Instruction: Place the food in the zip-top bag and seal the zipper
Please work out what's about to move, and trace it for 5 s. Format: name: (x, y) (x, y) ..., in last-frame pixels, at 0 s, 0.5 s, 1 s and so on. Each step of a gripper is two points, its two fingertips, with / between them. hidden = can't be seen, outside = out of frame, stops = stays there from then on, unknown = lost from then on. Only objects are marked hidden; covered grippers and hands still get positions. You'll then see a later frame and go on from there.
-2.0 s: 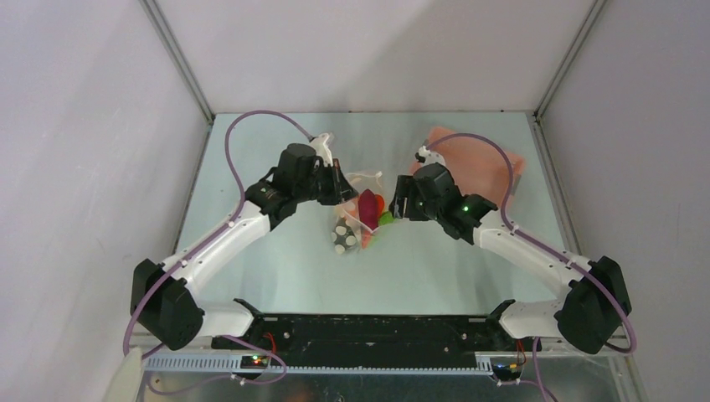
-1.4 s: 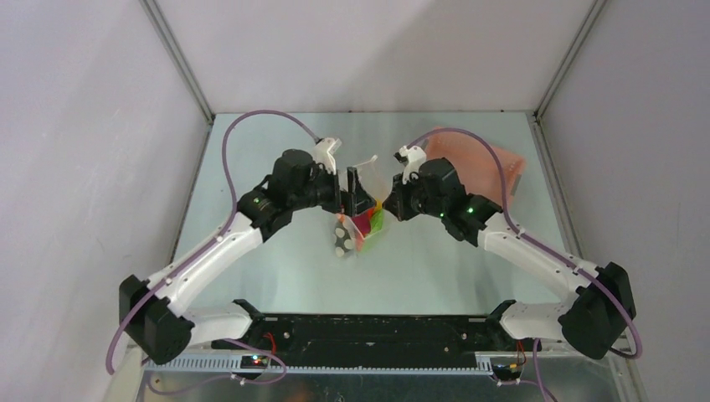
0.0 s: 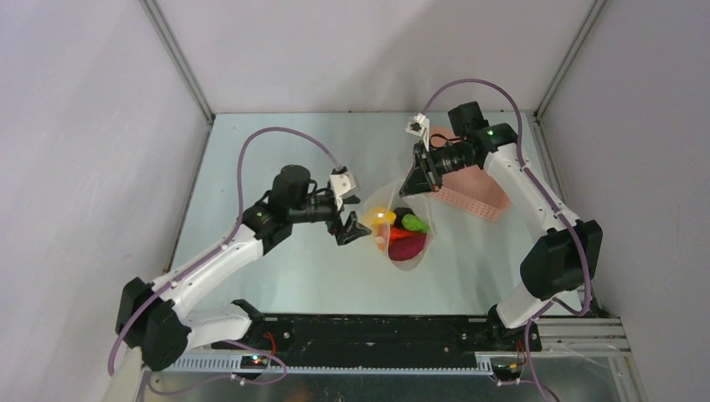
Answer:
left gripper: (359, 200)/(372, 231) (369, 201)/(376, 227) (373, 203)/(379, 223) (379, 206)/(382, 217) (380, 206)/(381, 212) (378, 204)/(378, 209) (377, 205)/(377, 209) (375, 217)/(375, 221) stops
right gripper: (399, 192)/(403, 195) (398, 194)/(402, 196) (397, 197)/(401, 199) (397, 197)/(401, 199) (401, 192)/(413, 195) (408, 185)/(432, 190) (410, 179)/(428, 199) (385, 190)/(391, 223) (375, 200)/(380, 225) (373, 205)/(377, 221) (370, 209)/(375, 218)

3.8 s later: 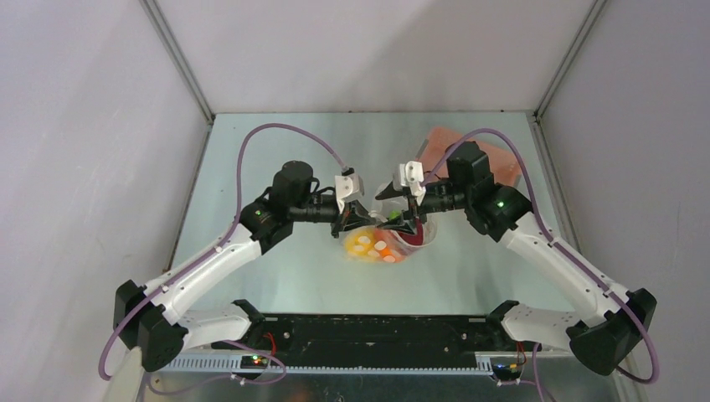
right gripper: (376, 198)/(380, 227) (374, 203)/(378, 223) (371, 208)/(376, 219) (368, 212)/(373, 217) (366, 215)/(370, 219) (377, 218)/(381, 222) (400, 215)/(402, 220) (416, 213)/(418, 217) (427, 211)/(430, 215) (438, 211)/(441, 217) (446, 212)/(450, 218)

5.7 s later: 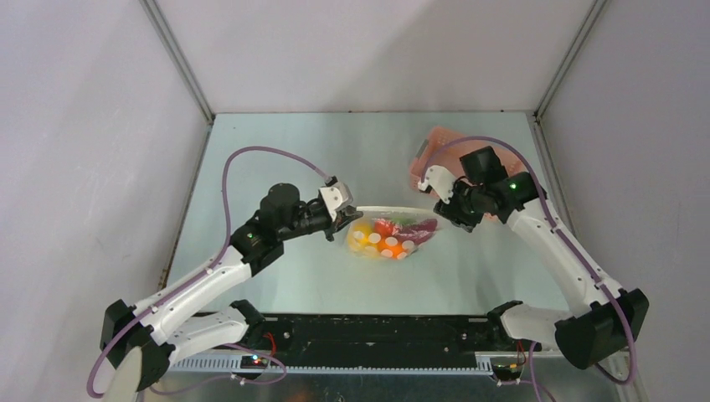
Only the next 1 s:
clear dotted zip-top bag with toy food: (392, 232) (370, 213) (333, 207)
left gripper: (362, 211)/(362, 215) (331, 191)/(329, 197) (293, 208)/(291, 214)
right gripper: (435, 209)/(455, 224) (440, 199)/(457, 224) (459, 187)/(463, 211)

